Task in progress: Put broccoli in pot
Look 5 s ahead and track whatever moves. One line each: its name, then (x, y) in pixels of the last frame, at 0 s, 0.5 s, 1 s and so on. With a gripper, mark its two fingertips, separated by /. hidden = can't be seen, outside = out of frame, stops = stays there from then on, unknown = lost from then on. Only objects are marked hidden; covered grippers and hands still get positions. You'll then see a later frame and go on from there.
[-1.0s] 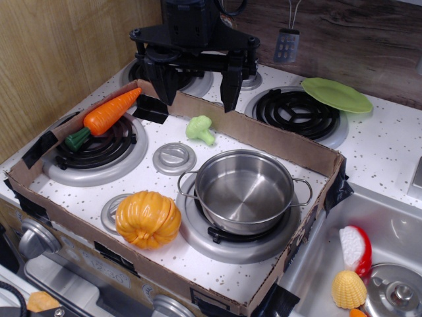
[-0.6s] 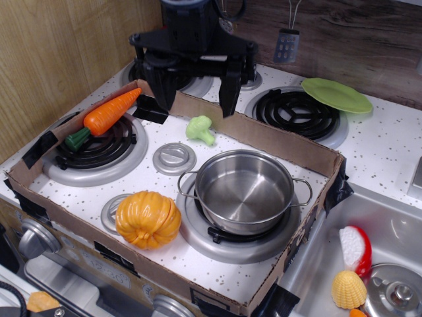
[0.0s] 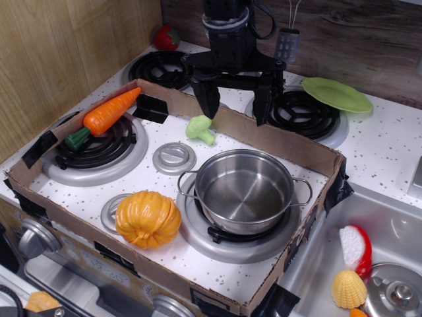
light green toy broccoli: (200, 129) (200, 129) (200, 129) (202, 130) (206, 125) (206, 110) (206, 94) (212, 100) (211, 106) (232, 142) (246, 189)
black robot gripper: (211, 119)/(260, 125) (191, 108)/(235, 117) (173, 109)/(213, 117) (182, 125)/(219, 136) (188, 133)/(224, 144) (187, 119)/(224, 128) (187, 104)/(225, 113) (190, 111)/(234, 120) (188, 120)/(235, 129) (206, 143)/(257, 156) (218, 160)/(275, 177)

